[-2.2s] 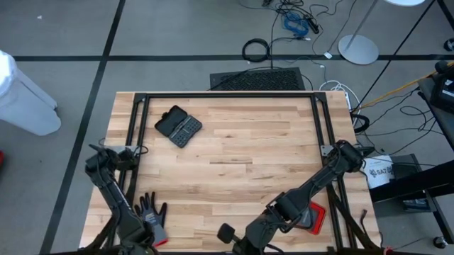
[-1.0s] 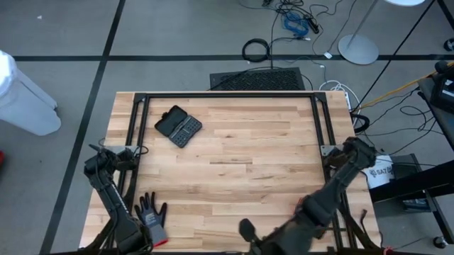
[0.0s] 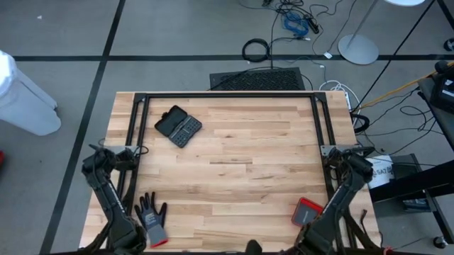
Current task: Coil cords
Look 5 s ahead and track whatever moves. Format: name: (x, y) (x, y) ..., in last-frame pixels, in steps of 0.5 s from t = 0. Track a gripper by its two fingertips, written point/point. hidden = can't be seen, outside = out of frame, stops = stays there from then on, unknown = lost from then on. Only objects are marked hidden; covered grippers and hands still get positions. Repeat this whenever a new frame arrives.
robot's right gripper: outside outside outside outside outside outside outside outside outside outside (223, 254)/(223, 254)

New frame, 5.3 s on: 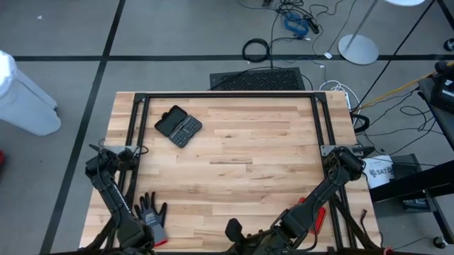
black strap with white labels: hidden hidden hidden hidden hidden hidden (232, 252) (234, 251) (235, 250) (237, 250) (242, 245)
robot's right gripper: (224, 254)/(224, 254) (226, 252)/(226, 252) (224, 254)/(224, 254) (225, 245)/(224, 242) (251, 240)/(248, 227) outside/(257, 244) outside/(245, 252) outside/(238, 252) (238, 251)/(238, 251) (242, 250)/(242, 250) (246, 249)/(246, 249)

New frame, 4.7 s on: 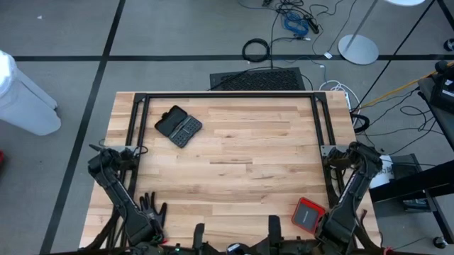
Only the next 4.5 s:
yellow cord: hidden (248, 251) (250, 245) (254, 247) (255, 247) (253, 247) (254, 247) (254, 247) stops
black strap with white labels: (238, 249) (245, 243) (250, 235) (253, 237) stops
robot's left gripper: outside outside (230, 254)/outside (255, 248)/outside (255, 237)/(255, 246) (257, 238)/(257, 248) (259, 244)/outside (262, 230)/(261, 247) (260, 222)/(261, 238) (258, 229)/(259, 247)
robot's right gripper: (245, 253)/(245, 253) (248, 246)/(248, 246) (258, 234)/(258, 234) (260, 237)/(260, 237) stops

